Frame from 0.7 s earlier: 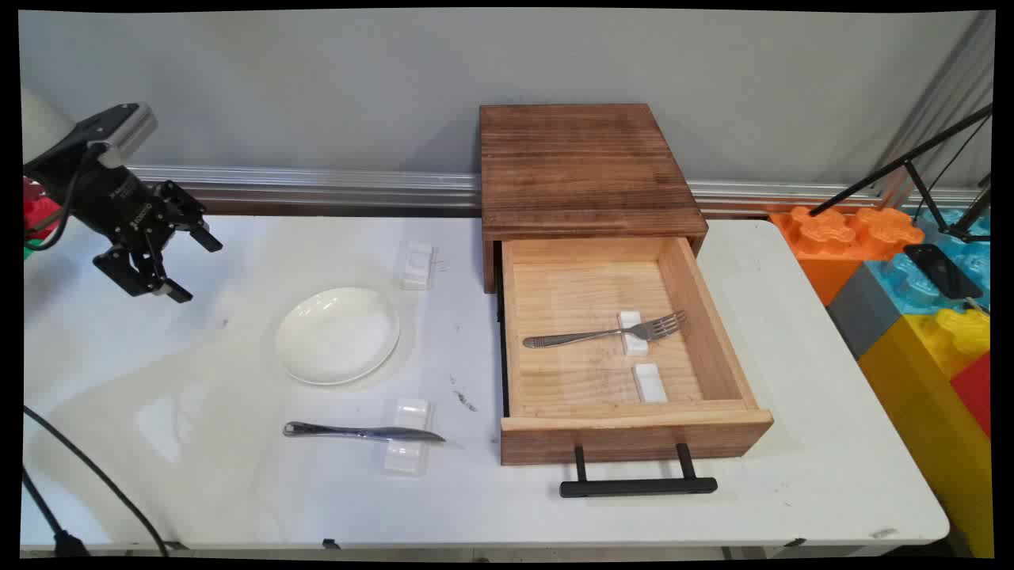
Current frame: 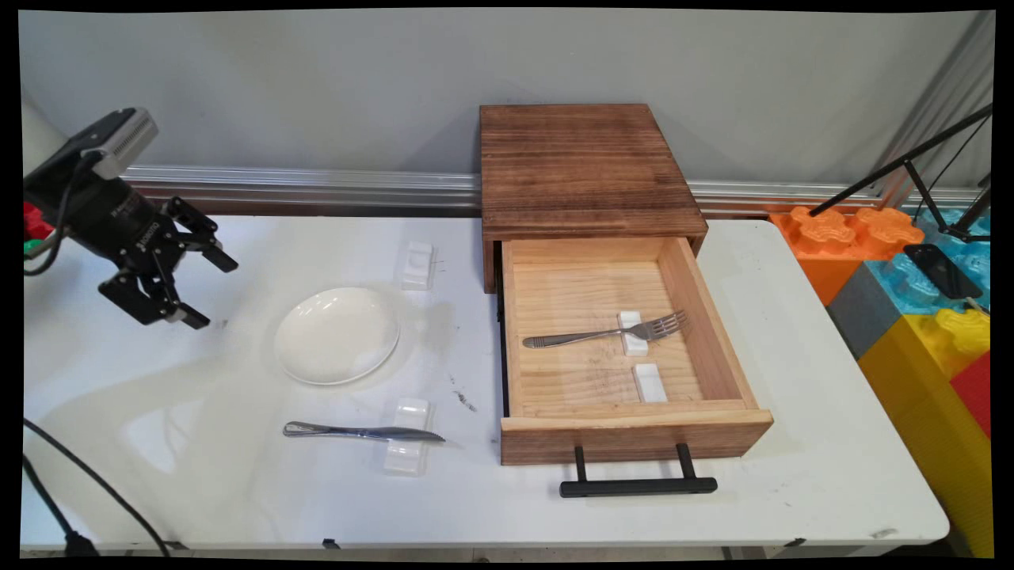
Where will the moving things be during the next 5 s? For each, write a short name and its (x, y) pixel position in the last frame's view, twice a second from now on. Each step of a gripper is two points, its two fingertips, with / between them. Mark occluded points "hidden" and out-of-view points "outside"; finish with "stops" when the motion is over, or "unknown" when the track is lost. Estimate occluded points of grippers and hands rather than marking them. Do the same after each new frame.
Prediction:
silver table knife: (364, 432) (364, 432) (364, 432) (364, 432) (364, 432) (362, 432) (351, 415) (333, 377) (368, 326) (472, 298) (556, 295)
robot gripper: (235, 266)/(206, 323) (273, 309)/(246, 372) (312, 353)/(286, 420) (345, 387)/(321, 457) (363, 402)/(346, 461) (367, 417)/(359, 448) (356, 411)/(352, 422) (338, 373)/(333, 385) (374, 323)/(368, 336) (473, 296)/(469, 309) (557, 292)/(553, 306)

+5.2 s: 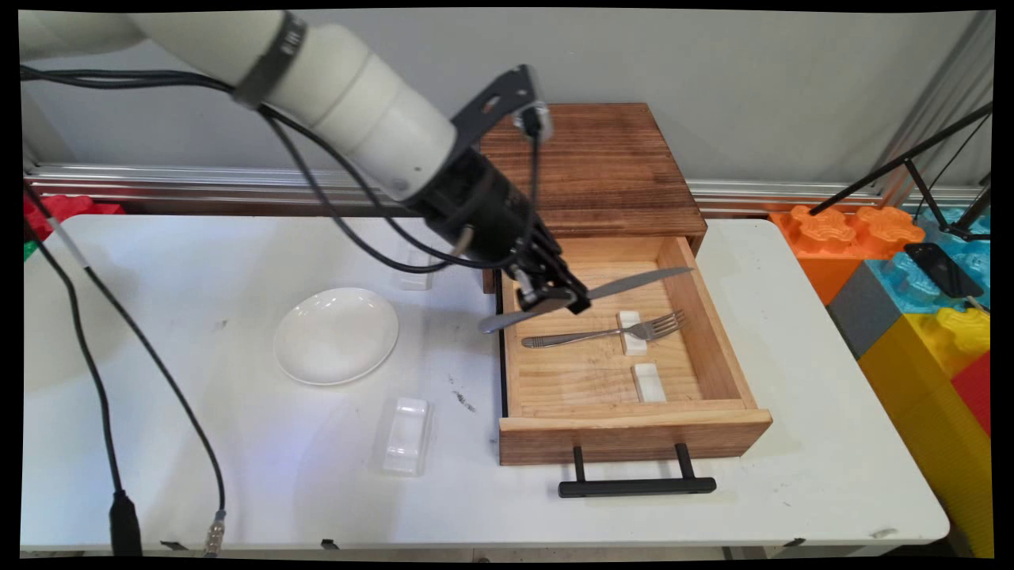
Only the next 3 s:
silver table knife: (586, 296) (622, 321) (623, 341) (621, 360) (614, 373) (609, 386) (610, 394)
robot gripper: (588, 293)/(585, 307) (626, 321)/(623, 332) (625, 340)/(623, 351) (621, 358)/(620, 369) (616, 371)/(615, 382) (612, 375)/(614, 393) (613, 367)/(618, 401)

